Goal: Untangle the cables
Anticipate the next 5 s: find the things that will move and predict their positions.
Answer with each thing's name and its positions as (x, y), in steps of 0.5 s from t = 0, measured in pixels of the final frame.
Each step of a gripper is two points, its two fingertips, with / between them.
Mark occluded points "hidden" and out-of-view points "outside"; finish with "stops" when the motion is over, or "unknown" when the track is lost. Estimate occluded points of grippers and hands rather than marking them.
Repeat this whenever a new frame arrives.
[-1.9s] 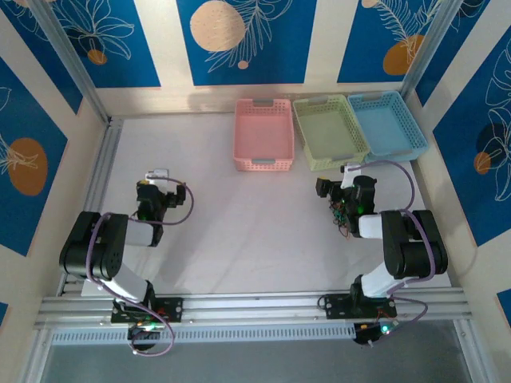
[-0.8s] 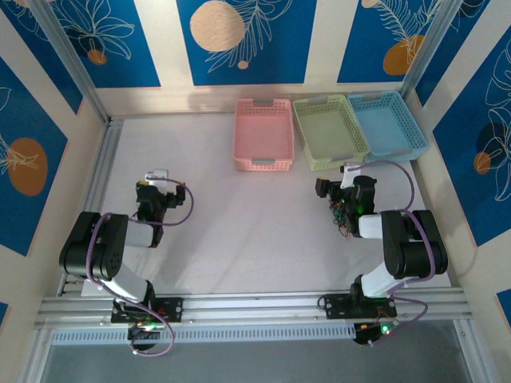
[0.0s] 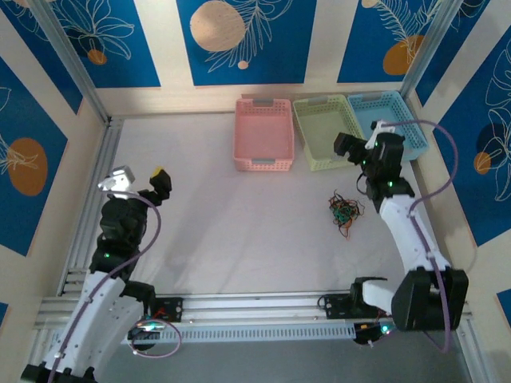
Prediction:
pink basket: (263, 134) (263, 134) (263, 134) (263, 134) (263, 134) (261, 134) (247, 132) (231, 131) (211, 131) (200, 133) (196, 134)
green basket: (330, 132) (330, 132) (330, 132) (330, 132) (326, 131) (320, 130) (308, 129) (291, 129) (271, 130) (260, 132) (256, 132)
blue basket: (386, 128) (386, 128) (386, 128) (386, 128) (383, 129) (378, 132) (366, 134) (350, 136) (330, 133) (318, 132) (315, 132)
robot's left gripper: (131, 176)/(160, 168) (153, 190)/(177, 189) (155, 205)/(179, 205) (156, 206)/(179, 206) (157, 207)/(180, 207) (157, 207)/(180, 207) (158, 208)/(181, 208) (158, 208)/(181, 208) (158, 208)/(181, 208) (159, 208)/(182, 208) (155, 207)/(178, 207)
robot's right gripper: (342, 137)/(370, 145) (354, 124)/(373, 136) (356, 115)/(374, 126) (356, 122)/(368, 131) (347, 129)/(362, 137) (339, 130)/(352, 136) (326, 133)/(338, 137) (315, 139)/(320, 140) (297, 140)/(300, 140) (282, 140)/(287, 140) (285, 126)/(300, 127)

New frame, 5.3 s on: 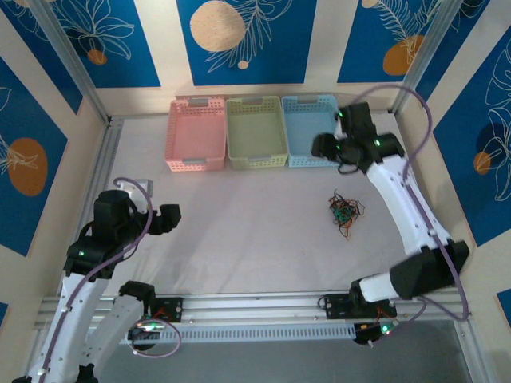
multicolored cable bundle: (345, 213) (345, 213) (342, 213) (305, 215) (269, 218) (254, 219) (254, 219) (255, 218) (253, 218) (249, 219) (246, 220)
black cable: (344, 210) (344, 210) (341, 210) (303, 213) (266, 215) (251, 216) (251, 216) (252, 216) (251, 216) (247, 217) (243, 217)
robot's left gripper: (152, 207)/(177, 207) (153, 207)/(178, 207) (156, 208)/(180, 207) (156, 208)/(180, 207) (158, 208)/(181, 208) (170, 206)/(191, 208) (195, 211)/(210, 210) (231, 218)/(246, 217) (236, 211)/(246, 209) (240, 209)/(240, 209) (235, 210)/(236, 210)
robot's right gripper: (318, 147)/(335, 151) (340, 198)/(354, 205) (335, 205)/(342, 208) (294, 208)/(294, 208) (239, 215)/(249, 213) (247, 213)/(261, 211) (265, 200)/(277, 202) (250, 200)/(260, 202) (251, 197)/(254, 198) (255, 201)/(258, 202) (259, 197)/(270, 197)

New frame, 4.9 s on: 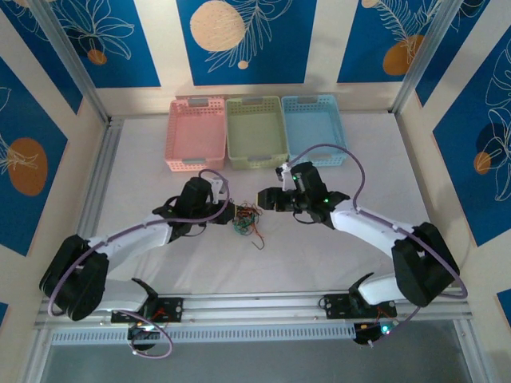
multicolored cable bundle: (246, 220) (245, 222) (242, 222) (241, 222) (240, 222) (239, 221) (230, 215) (208, 210) (201, 211) stops
black cable: (244, 217) (242, 218) (240, 219) (239, 219) (239, 219) (237, 218) (227, 212) (204, 207) (197, 209) stops
robot's left gripper: (235, 209)/(236, 209) (235, 211)/(236, 211) (234, 211)/(234, 211) (233, 211)/(233, 211) (233, 211)/(233, 211) (233, 211)/(233, 211) (219, 205)/(219, 205) (181, 205)/(182, 205) (186, 206)/(186, 206) (164, 198)/(165, 198) (162, 201)/(163, 201)
robot's right gripper: (258, 198)/(268, 199) (252, 205)/(262, 205) (251, 207)/(258, 207) (249, 209)/(256, 209) (248, 210)/(253, 210) (251, 211)/(252, 211) (262, 205)/(262, 205) (281, 197)/(281, 198) (287, 196)/(288, 197) (330, 193)/(330, 193) (337, 199)/(337, 199)

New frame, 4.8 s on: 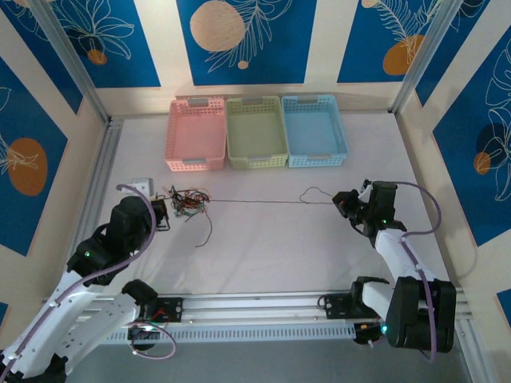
multicolored cable bundle: (191, 204) (216, 211) (231, 202) (234, 199) (233, 200) (223, 194) (198, 188) (187, 194) (194, 199) (200, 205) (192, 207)
black cable: (186, 202) (213, 209) (228, 204) (230, 203) (229, 202) (214, 191) (182, 180) (170, 187) (177, 193) (184, 199) (180, 201)
robot's left gripper: (159, 200)/(160, 200) (177, 208)/(189, 208) (201, 222)/(218, 222) (212, 225)/(230, 226) (215, 213)/(224, 214) (197, 183)/(198, 183) (112, 153)/(113, 153) (68, 143)/(69, 143) (78, 145)/(80, 145) (117, 164)/(118, 164) (156, 180)/(157, 180)
robot's right gripper: (334, 197)/(334, 198) (338, 200)/(338, 200) (333, 202)/(333, 202) (332, 202)/(332, 202) (332, 201)/(332, 201) (332, 201)/(332, 201) (335, 201)/(335, 201) (343, 205)/(343, 206) (379, 196)/(379, 196) (364, 204)/(364, 205) (333, 199)/(342, 208)

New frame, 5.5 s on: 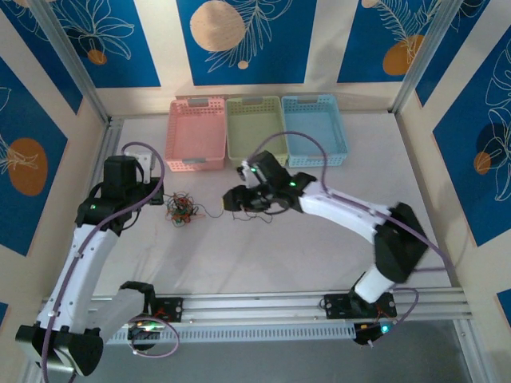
multicolored cable bundle: (184, 209) (184, 209) (184, 209) (188, 207) (199, 200) (235, 195) (267, 187) (304, 193) stops
black cable: (176, 204) (176, 204) (176, 204) (178, 202) (185, 196) (198, 193) (206, 188) (142, 190) (126, 209) (155, 174) (175, 140)
robot's left gripper: (158, 183)/(159, 183) (157, 185)/(158, 185) (157, 186)/(158, 186) (158, 186)/(159, 186) (153, 186)/(154, 186) (143, 185)/(144, 185) (113, 187)/(114, 187) (92, 192)/(94, 191) (113, 182)/(114, 182) (124, 143)/(125, 143) (134, 104)/(135, 104)
robot's right gripper: (226, 205)/(237, 206) (199, 205)/(207, 198) (198, 208)/(203, 200) (200, 207)/(200, 206) (227, 194)/(227, 194) (299, 176)/(299, 176) (323, 178)/(323, 178) (348, 180)/(348, 180) (337, 181)/(337, 181) (336, 178)/(336, 178) (333, 176)/(333, 176)

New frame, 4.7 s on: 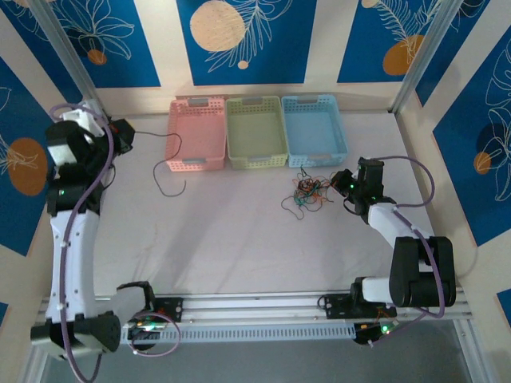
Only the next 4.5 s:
multicolored cable bundle: (308, 193) (308, 193) (308, 193) (308, 193) (308, 193) (303, 194) (276, 199) (249, 205) (242, 215) (249, 229)
black cable: (167, 160) (180, 128) (185, 129) (192, 133) (202, 143) (201, 143) stops
robot's left gripper: (128, 123)/(129, 122) (145, 92)/(145, 91) (162, 82)/(162, 81) (171, 96)/(172, 95) (197, 138)/(198, 138) (190, 138)/(205, 137) (174, 120)/(194, 118) (207, 208)/(221, 210) (215, 220)/(228, 221) (223, 228)/(236, 230)
robot's right gripper: (336, 177)/(336, 177) (333, 176)/(333, 176) (333, 175)/(333, 175) (333, 175)/(333, 175) (333, 175)/(333, 175) (333, 175)/(333, 175) (332, 175)/(332, 175) (267, 171)/(267, 171) (266, 192)/(266, 192) (272, 191)/(272, 191)

